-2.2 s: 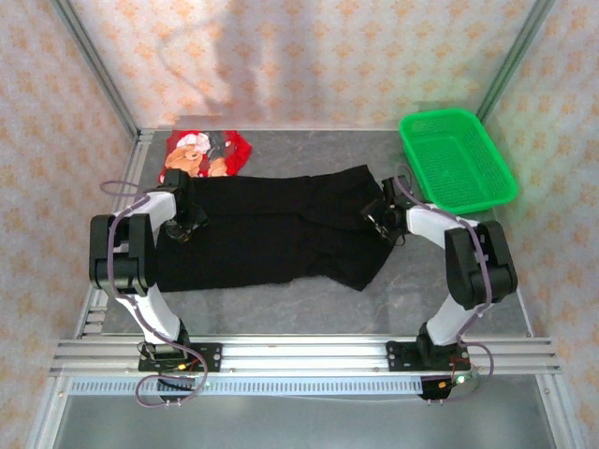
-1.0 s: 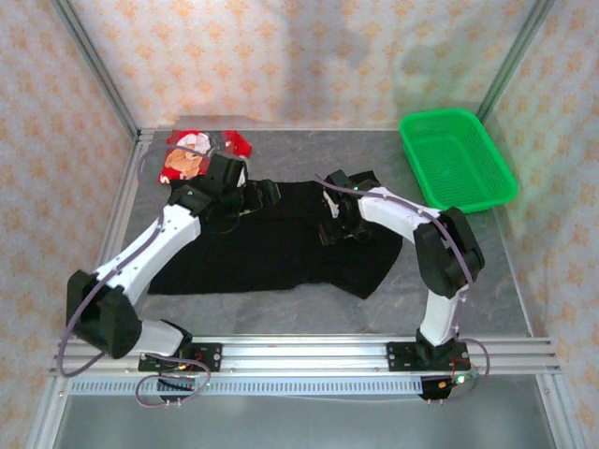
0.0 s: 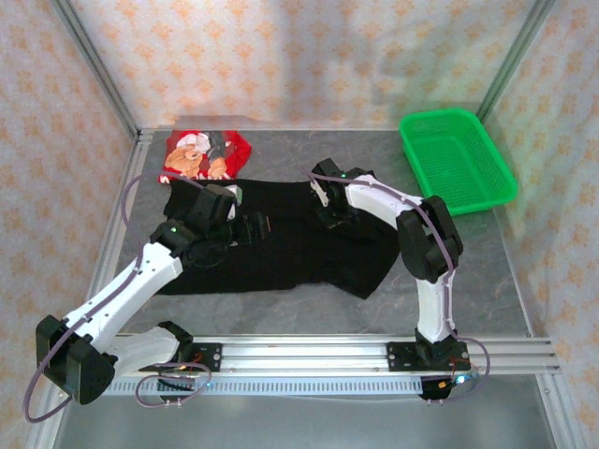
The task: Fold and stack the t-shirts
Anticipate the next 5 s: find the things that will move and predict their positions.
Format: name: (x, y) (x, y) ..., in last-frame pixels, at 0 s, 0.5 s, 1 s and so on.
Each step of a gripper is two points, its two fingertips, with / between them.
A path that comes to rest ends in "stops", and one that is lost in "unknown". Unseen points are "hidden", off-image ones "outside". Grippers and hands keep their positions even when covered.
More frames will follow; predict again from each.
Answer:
robot's left gripper: (239, 229)/(264, 225) (243, 231)/(267, 228) (243, 232)/(268, 229) (251, 235)/(275, 233) (265, 241)/(288, 240) (281, 231)/(303, 230) (297, 228)/(317, 226) (311, 227)/(329, 220) (326, 218)/(339, 207) (335, 214)/(343, 206) (335, 210)/(335, 210)
robot's right gripper: (331, 224)/(335, 222) (327, 229)/(336, 224) (332, 228)/(334, 227) (332, 225)/(332, 225) (335, 207)/(335, 207) (335, 204)/(335, 204) (334, 197)/(334, 197) (338, 181)/(351, 182) (361, 177)/(378, 186) (360, 183)/(376, 193) (360, 184)/(376, 194)

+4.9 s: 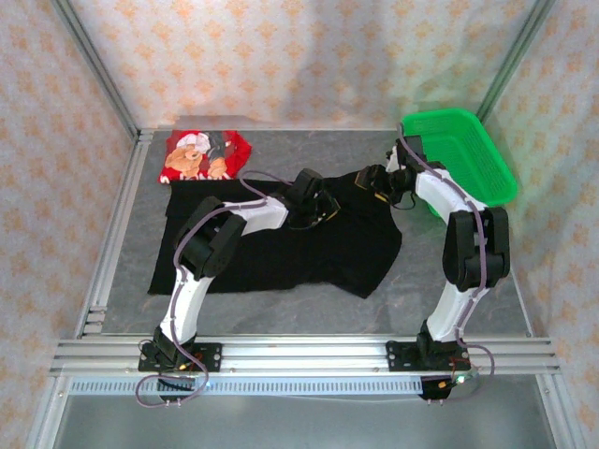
robot's left gripper: (335, 210)/(337, 208) (331, 211)/(331, 210) (329, 208)/(336, 202) (331, 212)/(339, 207) (338, 206)/(339, 205) (334, 209)/(334, 209) (330, 202)/(330, 202) (325, 216)/(336, 207) (330, 208)/(339, 202) (335, 204)/(336, 203) (330, 207)/(330, 207)

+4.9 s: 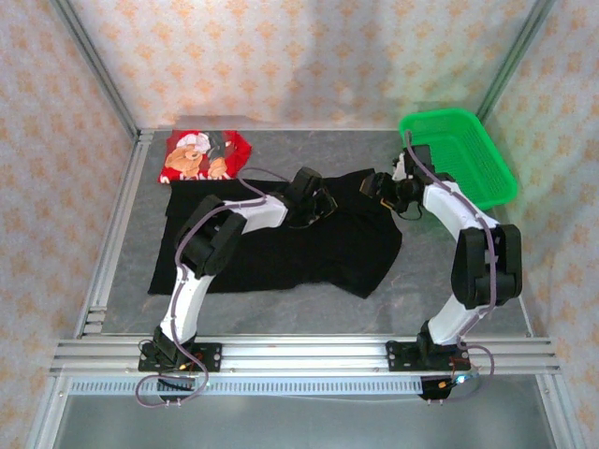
robot's left gripper: (333, 206)/(333, 206) (323, 204)/(323, 204) (316, 218)/(316, 218) (318, 213)/(318, 213) (316, 211)/(316, 210) (316, 212)/(316, 212) (310, 222)/(310, 222) (295, 233)/(310, 226) (272, 204)/(287, 195) (241, 203)/(257, 193) (230, 206)/(248, 195)
robot's right gripper: (365, 190)/(382, 201) (365, 195)/(382, 205) (363, 215)/(378, 226) (361, 215)/(372, 224) (353, 214)/(362, 222) (354, 216)/(355, 217) (357, 226)/(357, 226) (360, 226)/(367, 232) (355, 226)/(364, 232) (350, 230)/(360, 235) (352, 233)/(363, 238)

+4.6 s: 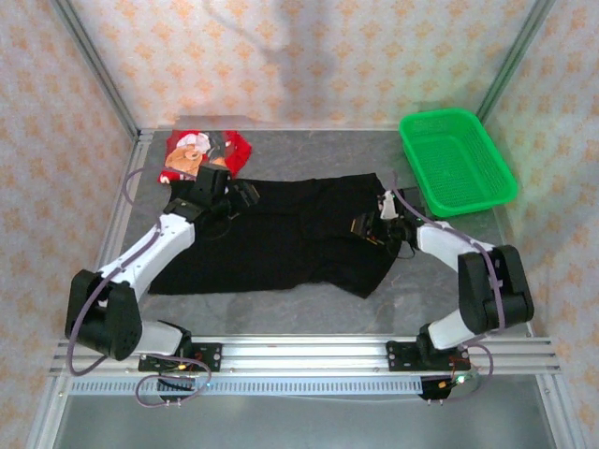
robot's left gripper: (237, 206)/(253, 196) (229, 205)/(247, 194) (219, 206)/(238, 195) (216, 211)/(236, 201) (215, 216)/(235, 206) (202, 210)/(225, 198) (195, 198)/(209, 188) (190, 201)/(203, 191) (178, 174)/(198, 156) (159, 254)/(185, 227) (168, 293)/(190, 267)
robot's right gripper: (354, 229)/(364, 235) (351, 234)/(363, 239) (351, 230)/(353, 231) (350, 232)/(350, 232) (357, 243)/(357, 243) (364, 213)/(380, 224) (357, 190)/(371, 200) (369, 181)/(383, 190) (365, 175)/(383, 186) (373, 229)/(394, 241) (363, 273)/(387, 286)

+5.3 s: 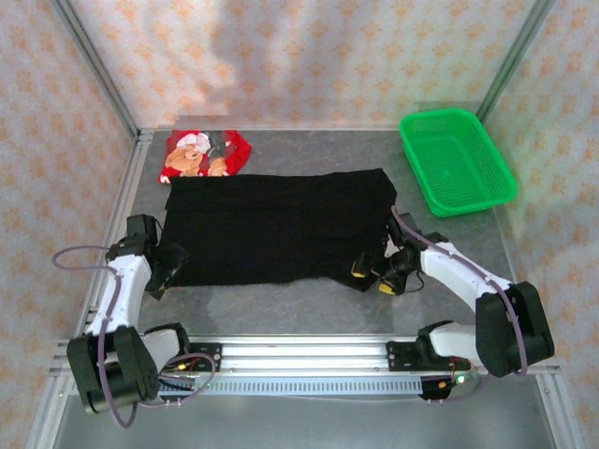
black t-shirt: (279, 229) (279, 229) (281, 222) (283, 216) (287, 210) (290, 204) stops
robot's left gripper: (164, 287)/(183, 262) (164, 283)/(178, 263) (173, 257)/(174, 257) (165, 236)/(165, 236) (168, 209)/(169, 208) (168, 185)/(168, 185) (173, 182)/(173, 182) (175, 184)/(175, 184) (176, 184)/(176, 184) (179, 192)/(179, 192) (179, 193)/(179, 193)
robot's right gripper: (357, 274)/(380, 287) (355, 275)/(371, 284) (362, 271)/(363, 272) (367, 245)/(367, 245) (371, 226)/(371, 226) (370, 204)/(370, 204) (369, 192)/(371, 195) (366, 182)/(374, 194) (353, 219)/(359, 226) (356, 221)/(357, 222) (360, 216)/(360, 216)

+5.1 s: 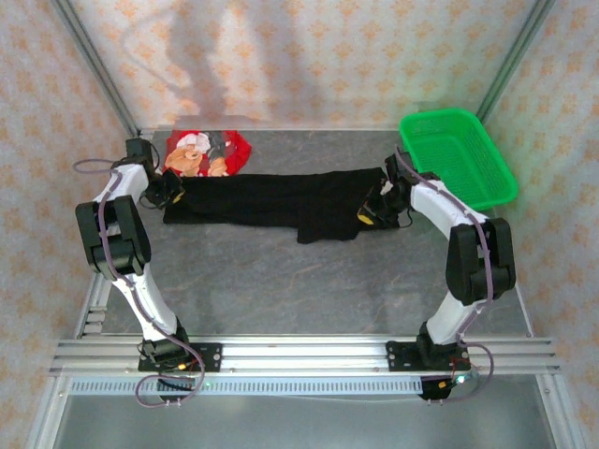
robot's left gripper: (179, 195)/(180, 195) (179, 196)/(179, 195) (181, 201)/(181, 201) (182, 203)/(182, 203) (182, 205)/(182, 205) (183, 208)/(183, 208) (184, 208)/(184, 208) (186, 216)/(187, 216) (180, 229)/(189, 219) (169, 230)/(178, 217) (171, 227)/(176, 215)
robot's right gripper: (361, 217)/(361, 217) (359, 212)/(370, 218) (359, 221)/(362, 223) (367, 220)/(367, 220) (364, 219)/(364, 219) (364, 234)/(377, 240) (361, 254)/(375, 262) (359, 257)/(368, 263) (366, 259)/(366, 259) stops

